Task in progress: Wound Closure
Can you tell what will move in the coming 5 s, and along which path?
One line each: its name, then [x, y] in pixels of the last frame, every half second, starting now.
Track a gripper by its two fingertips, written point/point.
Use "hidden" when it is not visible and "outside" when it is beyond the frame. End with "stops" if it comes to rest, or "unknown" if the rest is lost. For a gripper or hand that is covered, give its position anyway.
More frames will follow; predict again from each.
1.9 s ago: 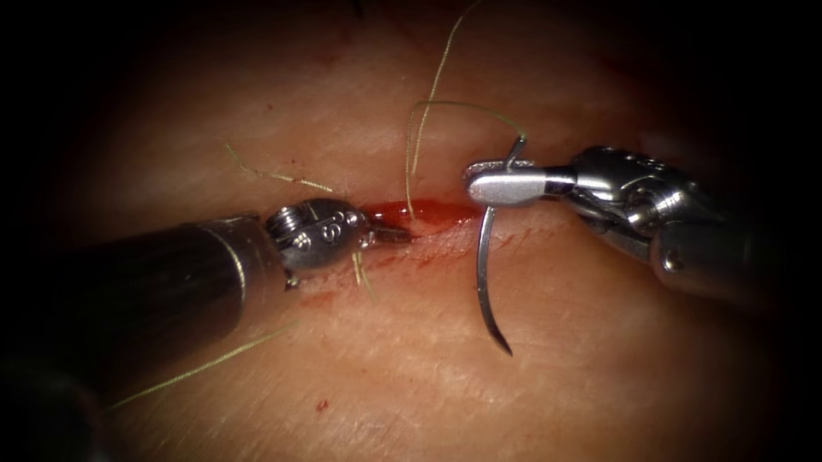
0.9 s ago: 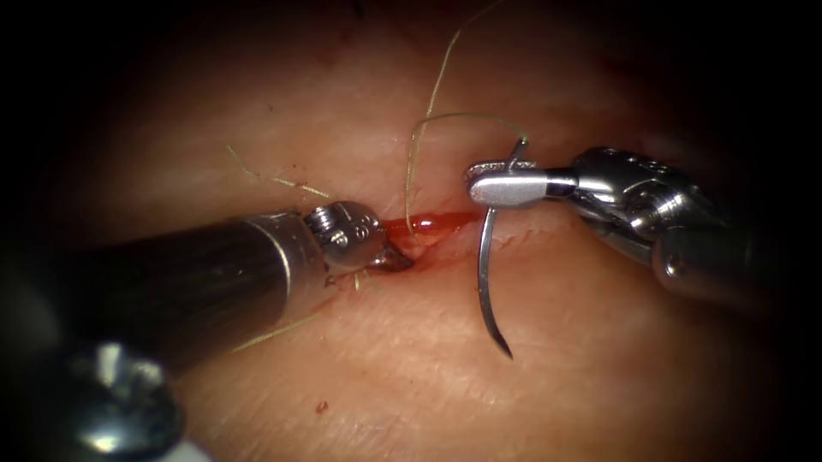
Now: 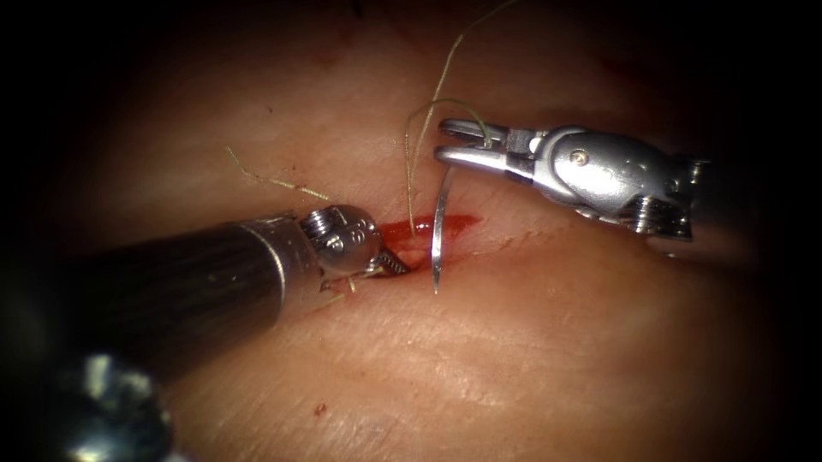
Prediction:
curved metal suture needle: [442, 209] [429, 171] [427, 189] [424, 207] [424, 229] [426, 244] [427, 239] [424, 238] [422, 234] [419, 223] [416, 214]
green suture thread: [430, 113] [424, 113] [428, 119] [432, 125] [438, 128] [445, 129] [446, 129] [443, 129] [439, 127] [434, 121] [429, 115]
left gripper: [411, 268]/[406, 273] [408, 272]/[403, 277] [406, 273]/[401, 278] [404, 273]/[398, 278] [400, 273]/[395, 279] [409, 283]/[406, 294] [421, 299]/[419, 317] [403, 305]/[402, 321] [389, 309]/[388, 325] stops
right gripper: [439, 126]/[434, 154] [433, 100]/[425, 130] [428, 119]/[421, 147] [424, 138]/[417, 164] [419, 166]/[413, 191] [419, 185]/[414, 210] [421, 174]/[416, 199] [418, 171]/[414, 197] [413, 165]/[410, 192] [398, 151]/[397, 176] [385, 140]/[385, 163]

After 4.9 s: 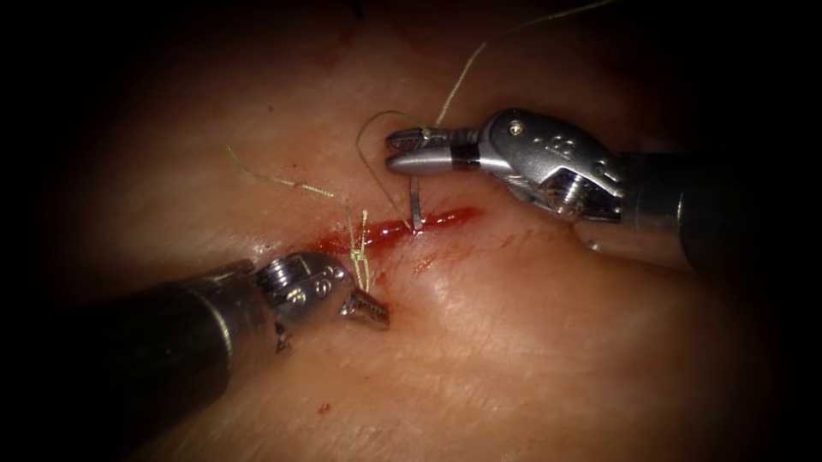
curved metal suture needle: [416, 214] [416, 212] [418, 209] [415, 205] [411, 201] [406, 197] [402, 192] [405, 186] [414, 189] [413, 204] [420, 230]
green suture thread: [430, 115] [426, 114] [424, 110] [424, 105] [424, 103] [422, 101] [420, 98] [420, 94] [420, 94] [417, 100] [415, 110]
left gripper: [388, 311]/[387, 325] [417, 310]/[416, 322] [431, 316]/[430, 329] [431, 326]/[430, 339] [427, 331]/[427, 343] [423, 330]/[423, 343] [421, 329]/[421, 342] [422, 330]/[421, 342] [424, 333]/[423, 345] stops
right gripper: [387, 140]/[387, 163] [381, 143]/[381, 164] [381, 137]/[380, 157] [378, 128]/[378, 149] [373, 124]/[373, 144] [369, 120]/[369, 139] [366, 115]/[365, 133] [368, 111]/[367, 128] [374, 119]/[375, 137] [370, 142]/[373, 159] [373, 177]/[376, 191]

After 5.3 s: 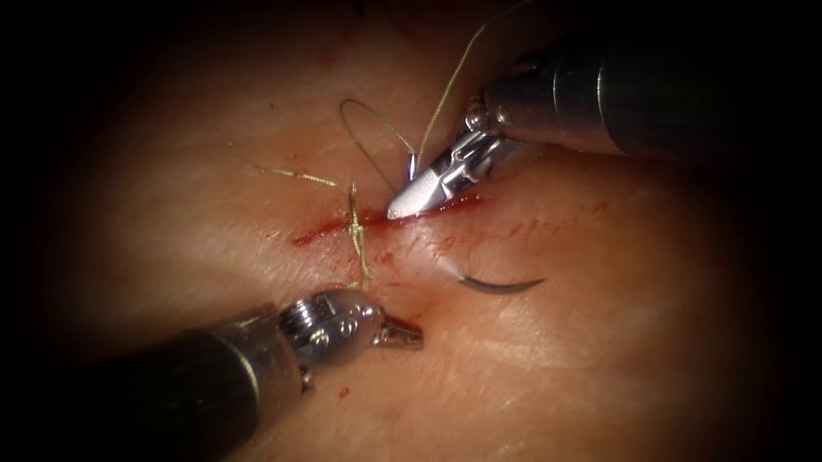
curved metal suture needle: [439, 253] [425, 252] [423, 247] [419, 243] [417, 249] [456, 298] [496, 327] [490, 222] [429, 36] hidden hidden
green suture thread: [417, 121] [419, 128] [417, 124] [417, 120] [419, 117] [423, 129] [430, 147] [418, 164] [385, 178] [386, 169] [395, 162]
left gripper: [423, 335]/[421, 346] [420, 335]/[420, 348] [443, 286]/[456, 339] [465, 249]/[484, 321] [483, 267]/[487, 290] [514, 309]/[519, 335] [559, 334]/[565, 365] [557, 247]/[563, 282] [496, 69]/[503, 100] [468, 7]/[477, 19] [412, 57]/[419, 81]
right gripper: [388, 205]/[390, 216] [378, 198]/[392, 230] [450, 228]/[467, 267] [512, 251]/[531, 297] [535, 243]/[554, 290] [559, 231]/[577, 279] [557, 236]/[576, 285] [554, 244]/[572, 296] [540, 246]/[552, 306] [513, 208]/[507, 274] [483, 207]/[468, 273]

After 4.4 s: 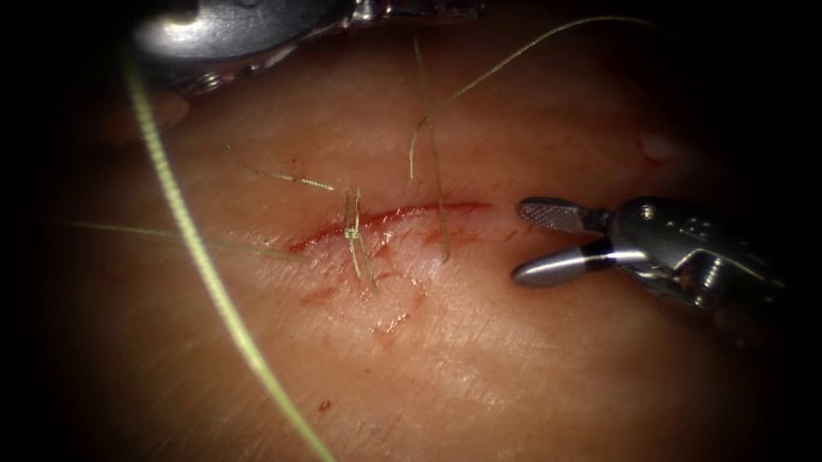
curved metal suture needle: hidden hidden [292, 67] [313, 80] [339, 142] [308, 164] [235, 130] [211, 121] [222, 127] [237, 135] [299, 165]
green suture thread: [385, 169] [394, 163] [402, 156] [424, 167] [433, 212] [434, 235] [422, 231] [405, 242] [411, 242] [421, 240] [452, 261]
left gripper: [475, 0]/[484, 10] [420, 51]/[427, 73] [364, 101]/[370, 136] [364, 140]/[370, 180] [390, 212]/[396, 253] [354, 235]/[360, 277] [273, 197]/[280, 237] [248, 187]/[257, 227] [260, 193]/[269, 232] [276, 202]/[285, 241] [344, 242]/[351, 282]
right gripper: [518, 208]/[512, 275] [487, 207]/[473, 274] [456, 206]/[434, 272] [452, 272]/[442, 304] outside outside [511, 370]/[497, 425] [519, 240]/[496, 317] [464, 246]/[450, 290] [425, 280]/[422, 296] [453, 314]/[451, 330]

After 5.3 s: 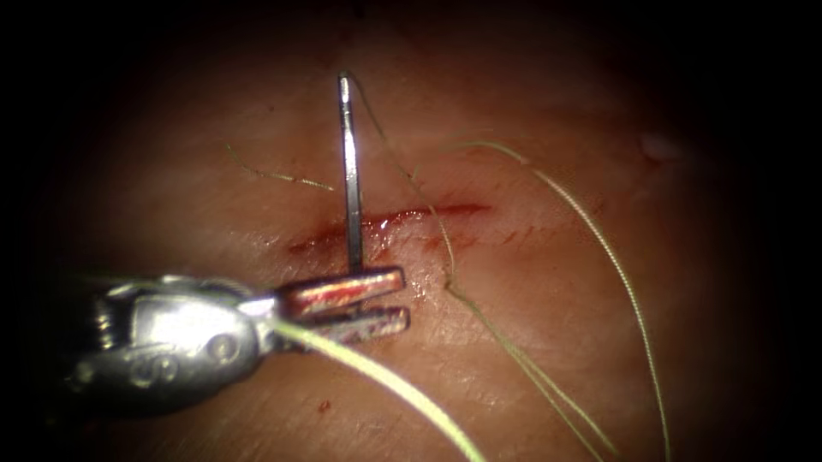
curved metal suture needle: [352, 189] [337, 184] [172, 112] [198, 115] [218, 133] [256, 151] [283, 165] [276, 164] [225, 145] [247, 162] [273, 180]
green suture thread: [478, 289] [443, 269] [405, 263] [405, 263] [392, 225] [443, 250] [509, 266] [506, 281] [475, 302] stops
left gripper: [402, 278]/[407, 318] [384, 269]/[390, 311] [202, 180]/[211, 223] [234, 194]/[243, 236] [257, 207]/[266, 248] [296, 227]/[304, 266] [325, 243]/[332, 281] [316, 241]/[324, 279] [262, 220]/[269, 258] [285, 241]/[292, 280] [312, 263]/[317, 301]
right gripper: outside outside [583, 345]/[568, 443] [493, 232]/[470, 312] [428, 263]/[424, 276] [462, 312]/[460, 325] outside outside outside [629, 307]/[606, 397] [579, 274]/[555, 357]

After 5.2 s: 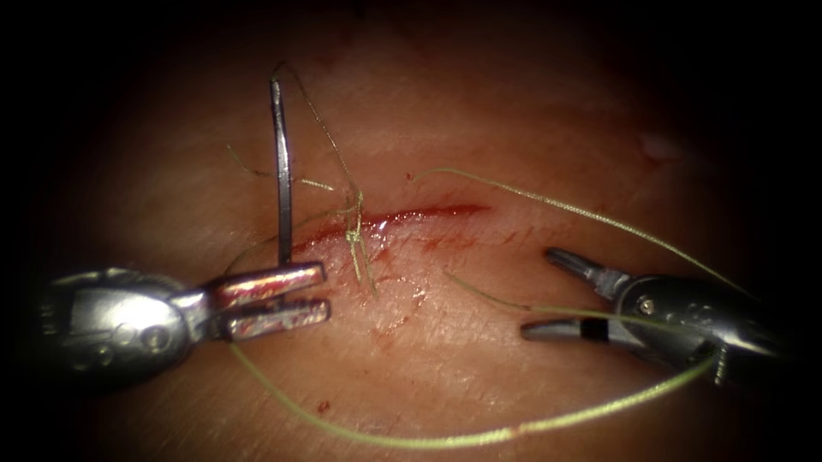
curved metal suture needle: [284, 187] [296, 198] [299, 200] [299, 200] [299, 200] [294, 199] [282, 194] stops
green suture thread: [475, 302] [480, 302] [468, 255] [461, 275] [460, 284] [425, 272] [381, 242] [372, 231] stops
left gripper: [324, 272]/[329, 309] [337, 281]/[343, 317] [339, 280]/[345, 316] [339, 279]/[344, 315] [339, 280]/[344, 316] [334, 279]/[339, 316] [321, 274]/[326, 310] stops
right gripper: [546, 253]/[521, 331] [470, 248]/[444, 325] [472, 274]/[464, 298] [601, 397]/[597, 411] [643, 445]/[639, 458] outside outside [704, 212]/[681, 280] [573, 210]/[555, 284] [502, 248]/[485, 324] [463, 254]/[445, 331]

